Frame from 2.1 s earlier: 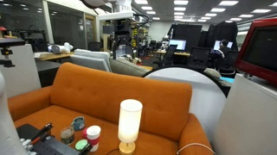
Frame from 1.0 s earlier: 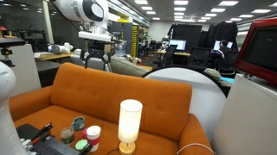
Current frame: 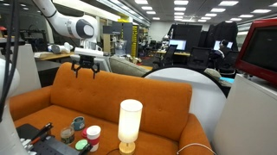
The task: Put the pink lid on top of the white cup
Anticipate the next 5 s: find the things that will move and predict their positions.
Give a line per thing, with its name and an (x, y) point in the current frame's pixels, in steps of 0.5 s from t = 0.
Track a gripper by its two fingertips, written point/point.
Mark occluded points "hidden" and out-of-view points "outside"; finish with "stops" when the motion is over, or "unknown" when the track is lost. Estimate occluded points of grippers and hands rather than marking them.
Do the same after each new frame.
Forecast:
gripper: (94, 78)/(78, 78) (92, 86)/(77, 85) (92, 86)/(77, 85) (95, 92)/(82, 92) (95, 96)/(83, 97) (96, 98)/(84, 98) (97, 107)/(85, 108) (95, 111)/(84, 112) (96, 110)/(85, 111) (97, 115)/(86, 116) (97, 123)/(86, 125)

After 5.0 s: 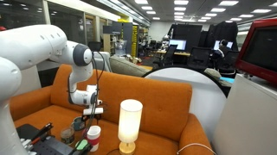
pink lid: (88, 133) (88, 133) (88, 133) (88, 133) (88, 133) (88, 132) (89, 130) (90, 125) (91, 121) (91, 117) (91, 115)
gripper: (97, 123)/(86, 125) (96, 129)/(85, 130) (96, 129)/(85, 131) (95, 128)/(84, 130) (95, 129)/(84, 131) (93, 130)/(82, 132) (94, 131)/(84, 132) (95, 126)/(85, 127) (96, 118)/(86, 120) (97, 113)/(86, 115) (96, 114)/(85, 115)

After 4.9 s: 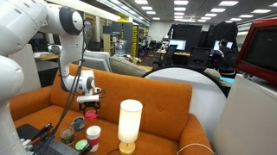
pink lid: (91, 115) (91, 116) (92, 117) (92, 119) (93, 121) (94, 123) (93, 125) (93, 127) (93, 129) stops
gripper: (96, 113)/(85, 114) (98, 116)/(87, 116) (97, 116)/(87, 116) (97, 116)/(87, 116) (99, 118)/(88, 117) (100, 123)/(89, 121) (98, 125)/(87, 123) (98, 127)/(88, 125) (99, 129)/(88, 127) stops

